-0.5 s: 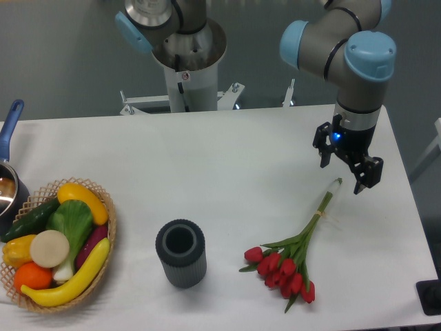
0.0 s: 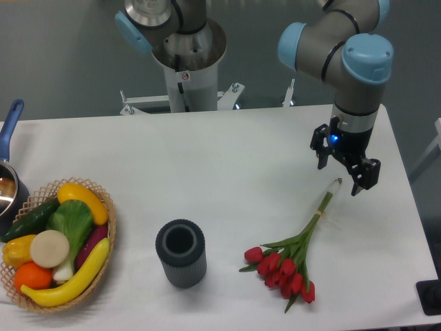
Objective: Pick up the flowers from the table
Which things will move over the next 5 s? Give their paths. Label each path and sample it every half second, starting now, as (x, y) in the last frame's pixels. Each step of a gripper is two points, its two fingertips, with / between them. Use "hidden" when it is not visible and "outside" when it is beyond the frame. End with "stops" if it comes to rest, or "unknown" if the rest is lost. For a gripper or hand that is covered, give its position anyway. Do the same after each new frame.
gripper: (354, 192)/(324, 168) (350, 193)/(317, 171) (338, 199)/(305, 178) (329, 220)/(295, 201) (327, 231)/(293, 213) (321, 241)/(288, 221) (319, 241)/(287, 221) (314, 238)/(294, 226) (310, 235)/(299, 229) (308, 233)/(301, 230) (317, 228)/(310, 225)

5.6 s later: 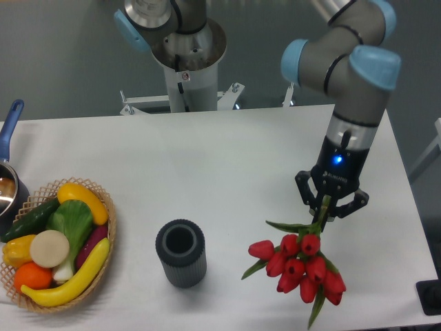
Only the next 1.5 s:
bunch of red tulips: (304, 250) (325, 230) (347, 207) (350, 204)
gripper: (323, 230)/(314, 226) (336, 211)/(325, 207) (349, 199)/(337, 194) (351, 197)/(340, 193)

